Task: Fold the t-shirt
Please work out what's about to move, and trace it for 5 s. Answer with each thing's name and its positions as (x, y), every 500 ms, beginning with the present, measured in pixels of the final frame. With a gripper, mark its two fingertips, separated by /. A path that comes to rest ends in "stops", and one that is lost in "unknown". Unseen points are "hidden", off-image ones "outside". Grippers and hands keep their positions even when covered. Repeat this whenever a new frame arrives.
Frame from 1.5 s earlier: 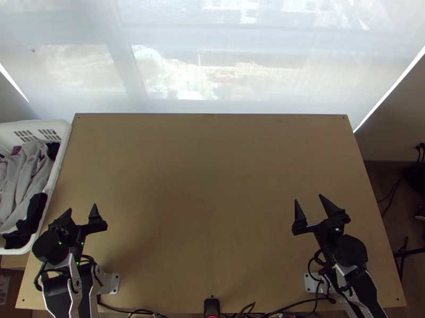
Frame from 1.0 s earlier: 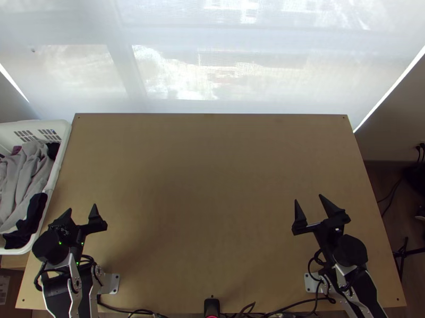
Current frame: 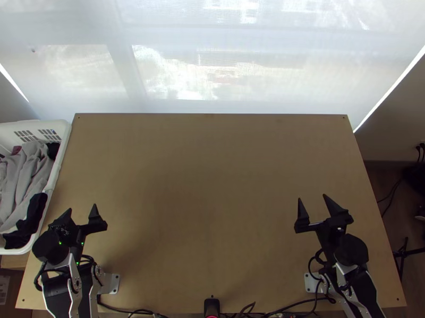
robot's left gripper: (73, 209)/(98, 205) (73, 209)/(98, 205) (73, 209)/(98, 205) (73, 209)/(98, 205) (58, 215)/(84, 206) (43, 215)/(70, 203) (19, 188)/(43, 172) outside/(19, 157) outside/(19, 170) (15, 187)/(32, 175) (26, 173)/(26, 173)
robot's right gripper: (296, 199)/(323, 194) (298, 198)/(325, 193) (306, 189)/(335, 185) (318, 160)/(350, 159) (322, 157)/(354, 158) (320, 161)/(353, 163) (322, 169)/(353, 170) (325, 171)/(357, 173) (328, 179)/(360, 179) (330, 186)/(363, 186) (332, 189)/(365, 189)

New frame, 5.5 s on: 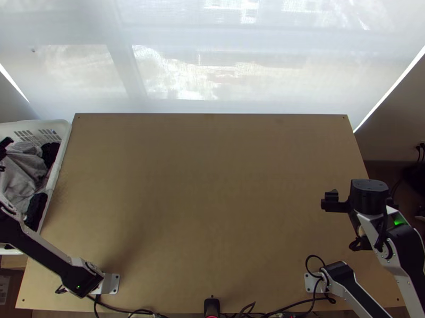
grey t-shirt: (19, 176) (22, 143) (44, 110) (158, 104) (216, 166) (215, 196) (211, 197) stops
robot's left gripper: (6, 151)/(6, 151) outside outside (134, 36)/(134, 36) (225, 117)/(225, 117) (216, 172)/(216, 172) (177, 163)/(194, 178) (140, 159)/(162, 171) (122, 169)/(146, 179) (125, 175)/(147, 185) (133, 181)/(154, 192)
robot's right gripper: (332, 189)/(365, 189) (333, 193)/(366, 194) (333, 198)/(366, 198) (337, 195)/(370, 198) (343, 187)/(377, 191) (332, 176)/(365, 172) (295, 164)/(322, 151) (267, 174)/(289, 156) (244, 191)/(260, 170) (235, 200)/(249, 179) (237, 199)/(237, 197)

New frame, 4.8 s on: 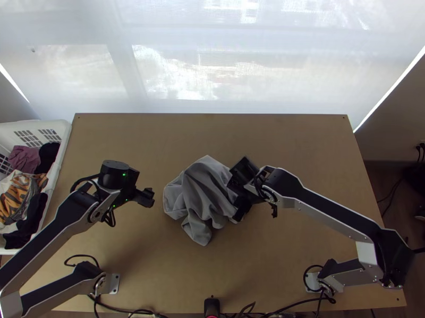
grey t-shirt: (209, 197) (209, 197) (209, 197) (209, 197) (209, 196) (209, 196) (210, 195) (214, 191) (215, 191) (217, 187) (219, 169)
robot's left gripper: (131, 180)/(152, 191) (136, 181)/(157, 193) (137, 182)/(158, 193) (137, 182)/(158, 194) (137, 182)/(157, 194) (137, 182)/(158, 194) (139, 181)/(159, 193) (155, 195)/(172, 210) (169, 202)/(183, 220) (178, 212)/(181, 216) (168, 187)/(168, 187)
robot's right gripper: (235, 203)/(240, 194) (241, 187)/(241, 187) (241, 190)/(242, 188) (235, 205)/(237, 199) (234, 212)/(237, 206) (234, 203)/(234, 203) (243, 176)/(243, 176) (254, 159)/(254, 159) (259, 157)/(259, 157) (260, 158)/(260, 158) (270, 146)/(270, 146)

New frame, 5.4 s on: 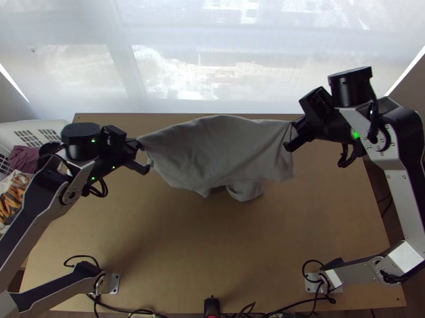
grey t-shirt: (220, 154) (207, 141) (196, 160) (204, 178) (210, 186) (206, 174) stops
robot's left gripper: (142, 141)/(142, 141) (88, 89)/(88, 89) (85, 120)/(85, 120) (107, 157)/(107, 157) (145, 148)/(145, 148) (148, 130)/(148, 130) (141, 137)/(156, 140) (122, 148)/(144, 152) (107, 164)/(130, 167) (101, 174)/(124, 176) (100, 181)/(123, 183)
robot's right gripper: (290, 122)/(290, 122) (315, 100)/(315, 100) (315, 130)/(315, 130) (306, 158)/(306, 158) (282, 144)/(282, 144) (270, 128)/(270, 128) (249, 137)/(265, 122) (217, 164)/(230, 142) (203, 198)/(210, 173) (181, 213)/(184, 187) (166, 220)/(169, 195)

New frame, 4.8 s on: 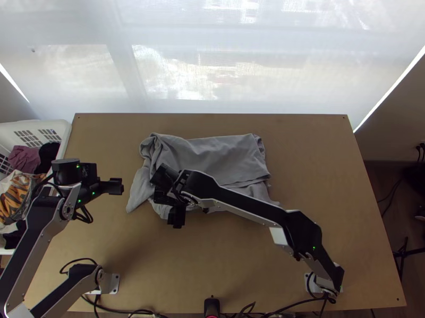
grey t-shirt: (203, 175) (203, 175) (203, 175) (210, 178) (228, 185) (234, 186) (235, 186) (238, 185) (238, 182) stops
robot's left gripper: (100, 179)/(123, 180) (102, 184)/(124, 186) (106, 186)/(128, 188) (116, 177)/(138, 180) (153, 177)/(172, 188) (199, 197)/(210, 218) (218, 206)/(226, 227) (228, 213)/(229, 215) (223, 197)/(223, 197) (213, 193)/(213, 193) (201, 187)/(201, 187)
robot's right gripper: (170, 217)/(173, 191) (164, 219)/(167, 202) (171, 208)/(171, 207) (216, 194)/(217, 193) (258, 197)/(258, 196) (266, 197)/(267, 196) (267, 193)/(267, 192) (270, 192)/(270, 192) (275, 192)/(275, 192) (275, 198)/(275, 197) (276, 199)/(276, 198)

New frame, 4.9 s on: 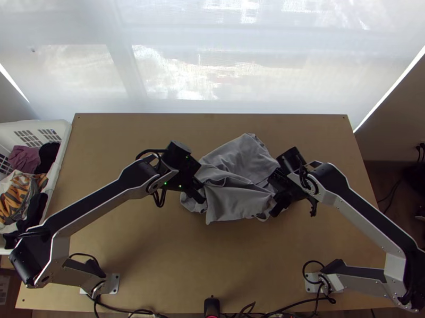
grey t-shirt: (235, 181) (235, 185) (235, 185) (235, 185) (235, 185) (235, 185) (233, 184) (226, 174) (225, 176) (222, 172) (221, 171)
robot's left gripper: (202, 187)/(202, 187) (205, 192)/(210, 197) (217, 203)/(226, 214) (213, 206)/(223, 219) (219, 204)/(225, 212) (217, 193)/(217, 193) (168, 148)/(168, 148) (126, 151)/(126, 151) (123, 145)/(123, 145) (117, 120)/(117, 120) (118, 115)/(118, 115)
robot's right gripper: (276, 199)/(276, 198) (274, 196)/(274, 196) (271, 195)/(272, 195) (271, 195)/(272, 194) (272, 196)/(272, 195) (273, 194)/(273, 193) (285, 178)/(285, 177) (287, 163)/(290, 161) (271, 177)/(289, 162) (264, 219)/(276, 197) (249, 246)/(254, 221)

